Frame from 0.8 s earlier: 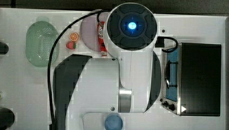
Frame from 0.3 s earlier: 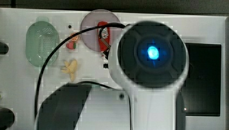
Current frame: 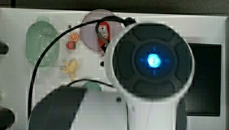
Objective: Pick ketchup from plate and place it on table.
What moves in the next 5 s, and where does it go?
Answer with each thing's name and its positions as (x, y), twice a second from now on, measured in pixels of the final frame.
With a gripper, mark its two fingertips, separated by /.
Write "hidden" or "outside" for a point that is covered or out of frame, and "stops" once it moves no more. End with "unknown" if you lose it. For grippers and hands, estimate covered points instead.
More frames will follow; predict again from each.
red ketchup bottle: (104, 37) (104, 37) (104, 37) hidden hidden hidden hidden hidden hidden (131, 62) hidden
gripper: (133, 74)/(113, 54) (125, 56)/(110, 42) (120, 53)/(105, 44) (115, 43)/(100, 39) (113, 39)/(99, 38) (112, 39)/(100, 39) (112, 38)/(102, 37) (111, 38)/(100, 36) (121, 38)/(106, 35) (139, 61)/(126, 56) (130, 78)/(119, 75)

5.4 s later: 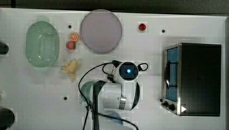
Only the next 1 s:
gripper: (125, 83)/(115, 80) (127, 83)/(113, 78) (131, 74)/(114, 64)

